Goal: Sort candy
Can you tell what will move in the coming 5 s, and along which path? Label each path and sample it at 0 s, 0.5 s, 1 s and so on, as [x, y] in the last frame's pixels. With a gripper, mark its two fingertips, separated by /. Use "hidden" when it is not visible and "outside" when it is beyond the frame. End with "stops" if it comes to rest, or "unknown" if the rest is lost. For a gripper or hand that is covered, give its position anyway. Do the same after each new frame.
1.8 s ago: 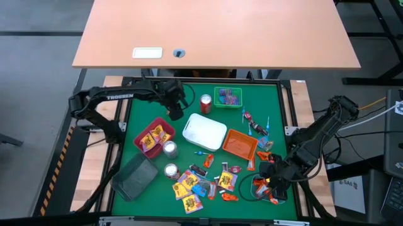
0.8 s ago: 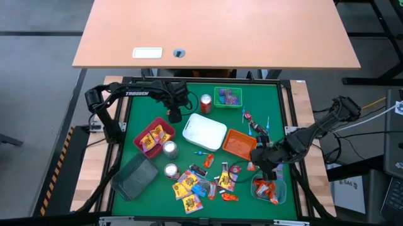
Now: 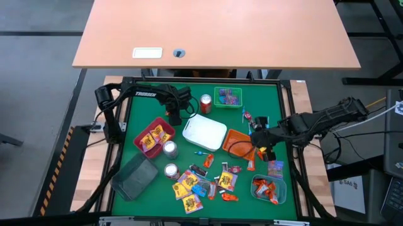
gold wrapped candy: [168, 113] [167, 114] [166, 115] hidden hidden hidden [213, 143] stops
robot's left gripper: [175, 112]/[176, 115] [175, 114]/[175, 114] [175, 114]/[175, 114] [197, 119]/[197, 119] [203, 121]/[204, 122] [203, 119]/[204, 124] [203, 123]/[204, 127] [204, 134]/[203, 138] [202, 147]/[201, 152] [201, 151]/[200, 156] [201, 151]/[200, 156]
robot's right gripper: [253, 145]/[252, 139] [254, 134]/[253, 128] [254, 124]/[255, 119] [250, 113]/[252, 109] [247, 114]/[249, 110] [246, 117]/[249, 113] [247, 118]/[249, 116] [250, 117]/[251, 115] [239, 114]/[239, 112] [220, 124]/[221, 122] [213, 128]/[213, 125]

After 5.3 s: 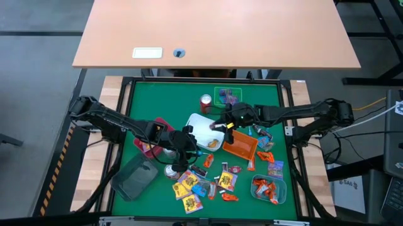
pink wrapped candy: [213, 126] [208, 136] stops
blue lollipop: hidden hidden hidden hidden hidden hidden hidden hidden [239, 120] [238, 140] [240, 141]
robot's right gripper: [213, 129]/[213, 124] [226, 124]/[227, 118] [244, 116]/[247, 110] [240, 113]/[244, 110] [238, 115]/[243, 113] [238, 118]/[243, 115] [240, 118]/[242, 117] [244, 118]/[244, 118] [244, 125]/[244, 125] [244, 147]/[244, 147] [243, 151]/[244, 148]

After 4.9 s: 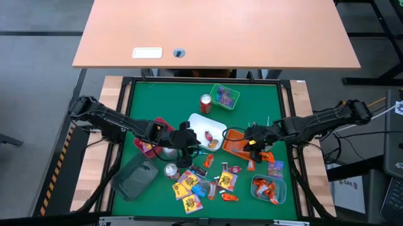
orange wrapped candy: [208, 161] [208, 161] [208, 161] [208, 161] [209, 161] [211, 160] [218, 159] [226, 155] [229, 151] [235, 158] [244, 170]
robot's left gripper: [201, 144]/[201, 149] [202, 147]/[202, 152] [207, 155]/[208, 162] [206, 158]/[207, 165] [207, 161]/[208, 167] [208, 162]/[208, 164] [217, 165]/[217, 166] [226, 157]/[226, 158] [230, 152]/[230, 154] [230, 152]/[230, 155] [229, 152]/[230, 158]
robot's right gripper: [243, 151]/[244, 149] [243, 151]/[244, 146] [243, 151]/[244, 146] [243, 151]/[244, 146] [243, 151]/[244, 146] [240, 154]/[240, 149] [236, 156]/[236, 150] [233, 156]/[232, 147] [230, 152]/[228, 144] [229, 148]/[229, 148] [242, 171]/[242, 171]

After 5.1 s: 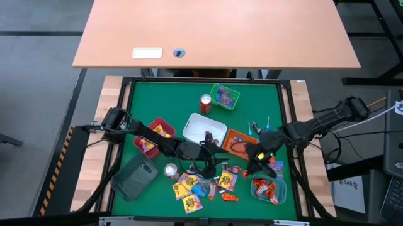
orange wrapped candy: [246, 173] [257, 183] stops
blue lollipop: hidden hidden hidden hidden hidden hidden hidden hidden hidden [230, 152] [237, 142]
robot's left gripper: [229, 153]/[229, 159] [227, 153]/[228, 160] [223, 156]/[223, 162] [213, 156]/[213, 162] [206, 152]/[207, 158] [204, 154]/[204, 157] [204, 157]/[205, 157] [205, 158]/[205, 158] [214, 161]/[214, 161] [232, 151]/[232, 151] [239, 140]/[239, 140]
robot's right gripper: [246, 176]/[246, 176] [264, 187]/[264, 186] [268, 184]/[267, 178] [271, 185]/[269, 180] [271, 187]/[269, 182] [267, 188]/[264, 182] [264, 182]/[261, 176] [263, 182]/[261, 176] [264, 182]/[261, 176] [262, 177]/[260, 171] [263, 146]/[263, 140]

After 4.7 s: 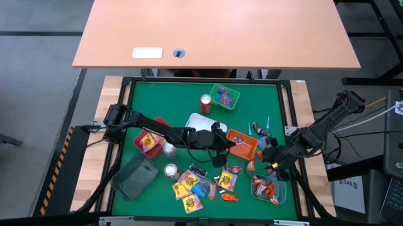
robot's left gripper: [236, 144]/[236, 144] [239, 141]/[239, 141] [239, 139]/[239, 144] [221, 160]/[221, 166] [200, 179]/[197, 186] [195, 182]/[193, 188] [194, 181]/[192, 186] [194, 182]/[193, 183] [194, 181]/[194, 181] [197, 181]/[197, 181] [197, 177]/[197, 177]
robot's right gripper: [264, 169]/[262, 163] [262, 136]/[264, 130] [261, 127]/[263, 122] stops

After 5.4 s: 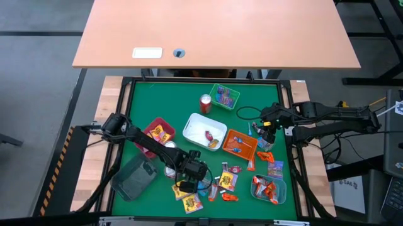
robot's left gripper: [199, 173]/[198, 176] [199, 174]/[198, 176] [199, 175]/[199, 175] [203, 175]/[203, 175] [199, 162]/[199, 162] [170, 136]/[170, 136] [152, 134]/[152, 134] [154, 134]/[155, 138] [155, 136]/[157, 140] [152, 137]/[153, 141] [154, 140]/[154, 144]
robot's right gripper: [259, 128]/[261, 123] [259, 131]/[260, 126] [254, 132]/[255, 127] [254, 132]/[255, 127] [254, 132]/[255, 127] [252, 135]/[253, 131] [246, 151]/[245, 146] [238, 166]/[237, 161] [237, 178]/[235, 173] [234, 180]/[232, 174] [232, 178]/[231, 174]

